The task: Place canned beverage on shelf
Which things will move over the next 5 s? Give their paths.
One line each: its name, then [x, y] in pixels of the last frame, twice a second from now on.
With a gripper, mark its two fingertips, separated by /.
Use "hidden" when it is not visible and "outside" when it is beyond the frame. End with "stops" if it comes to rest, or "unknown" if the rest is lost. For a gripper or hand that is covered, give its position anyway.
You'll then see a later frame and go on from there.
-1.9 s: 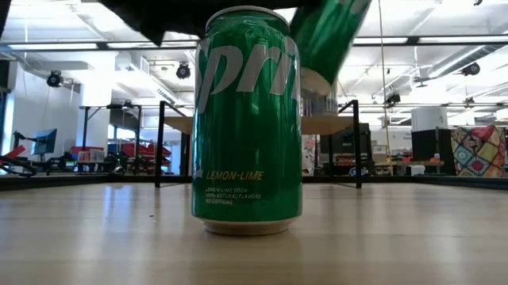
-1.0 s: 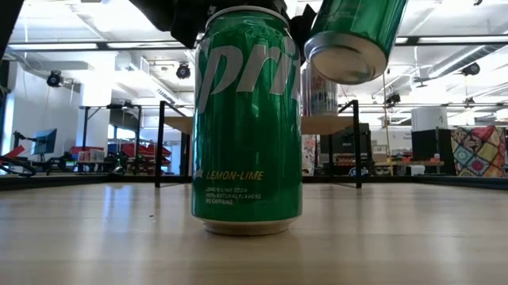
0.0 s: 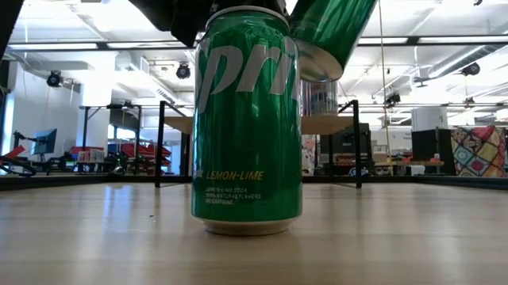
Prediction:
green Sprite can: [334, 12] [336, 21] [337, 28] hidden hidden hidden hidden hidden hidden hidden hidden
robot's left gripper: [358, 24]/outside [355, 27]/outside [348, 38]/[350, 1] [289, 29]/[288, 4] [243, 62]/[245, 53] [259, 90]/[260, 82] [253, 97]/[256, 92] [253, 102]/[257, 96] [250, 103]/[257, 97] [246, 91]/[253, 85] [250, 96]/[254, 89]
robot's right gripper: outside outside/[328, 5] outside/[376, 14] [411, 53]/[400, 67] [378, 70]/[384, 79] [376, 88]/[385, 99] [374, 72]/[383, 82] [371, 74]/[381, 85] [371, 75]/[380, 86] [373, 81]/[381, 92] [373, 83]/[382, 94]

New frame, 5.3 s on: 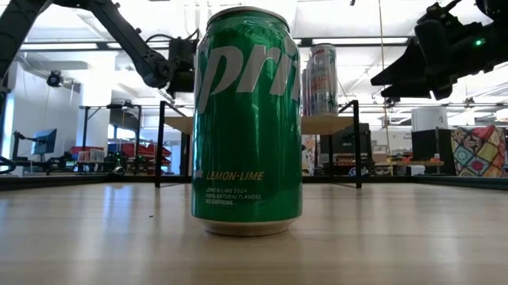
robot's left gripper: [251, 89]/[255, 82] [230, 85]/[235, 79] [216, 62]/[215, 45] [218, 73]/[214, 58] [245, 83]/[224, 63] [255, 109]/[239, 95] [251, 115]/[236, 103] [244, 82]/[243, 68] [242, 61]/[250, 52] [235, 70]/[244, 63] [239, 81]/[249, 75]
robot's right gripper: [373, 83]/[382, 94] [374, 84]/[382, 95] [373, 100]/[381, 104] [372, 93]/[382, 103] [372, 95]/[382, 105] [373, 97]/[382, 107] [373, 97]/[382, 108] [374, 99]/[383, 109] [375, 101]/[384, 111] stops

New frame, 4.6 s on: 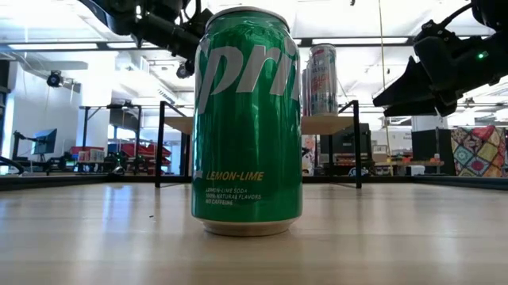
robot's left gripper: [235, 71]/[244, 64] [239, 82]/[250, 75] [232, 86]/[246, 80] [234, 89]/[248, 84] [215, 79]/[228, 73] [213, 101]/[227, 100] [210, 101]/[223, 100] [206, 80]/[209, 69] [214, 45]/[191, 12] [226, 81]/[187, 40] [274, 76]/[236, 20]
robot's right gripper: [376, 103]/[385, 114] [376, 103]/[385, 114] [376, 104]/[385, 114] [376, 104]/[385, 114] [382, 114]/[391, 123] [381, 113]/[391, 122] [382, 114]/[391, 123] [373, 86]/[376, 104] [370, 91]/[364, 116] [370, 58]/[363, 93] [369, 71]/[368, 108]

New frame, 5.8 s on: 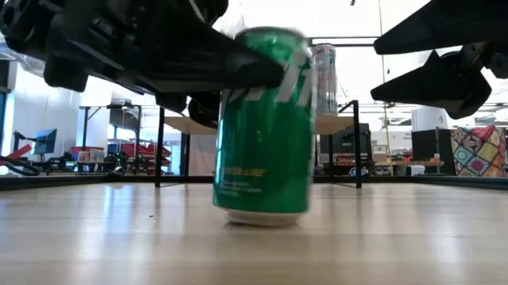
green Sprite can: [265, 127] [236, 90] [230, 71] [238, 74] [248, 89] stops
robot's left gripper: [292, 103]/[281, 74] [239, 85]/[243, 69] [227, 45]/[237, 31] [239, 77]/[252, 71] [247, 84]/[261, 77] [242, 86]/[256, 79] [246, 76]/[260, 66] [207, 50]/[220, 38] [177, 51]/[181, 35] [157, 54]/[158, 41] [147, 58]/[145, 44]
robot's right gripper: [379, 49]/[376, 93] [357, 132]/[366, 145] [332, 140]/[339, 151] [353, 111]/[357, 126] [372, 97]/[372, 115] [375, 90]/[373, 107] [373, 84]/[371, 103] [372, 80]/[370, 100] [370, 31]/[358, 55] [377, 30]/[367, 51] [390, 55]/[379, 75]

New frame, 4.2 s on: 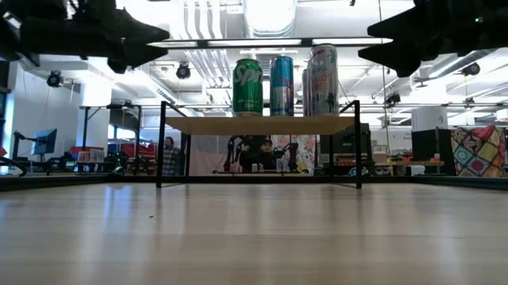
robot's left gripper: [168, 52]/[171, 37] [149, 58]/[149, 45] [146, 56]/[142, 42] [145, 53]/[144, 47] [142, 58]/[142, 58] [139, 78]/[139, 78] [139, 67]/[139, 67] [135, 56]/[135, 56] [134, 77]/[134, 77] [135, 89]/[135, 89] [135, 64]/[135, 64]
robot's right gripper: [367, 32]/[359, 53] [383, 47]/[373, 67] [394, 52]/[383, 72] [392, 56]/[385, 71] [388, 78]/[388, 78] [388, 78]/[388, 78] [389, 91]/[389, 91] [387, 78]/[387, 78] [391, 101]/[391, 101] [388, 87]/[388, 87] [388, 88]/[388, 88]

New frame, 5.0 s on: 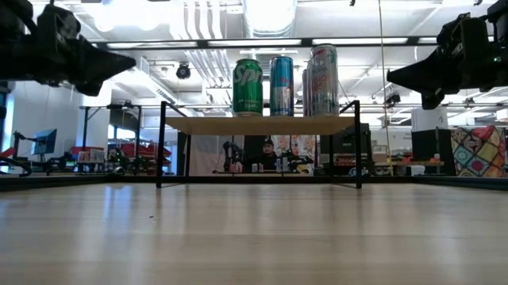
robot's left gripper: [135, 64]/[135, 64] [136, 84]/[136, 84] stops

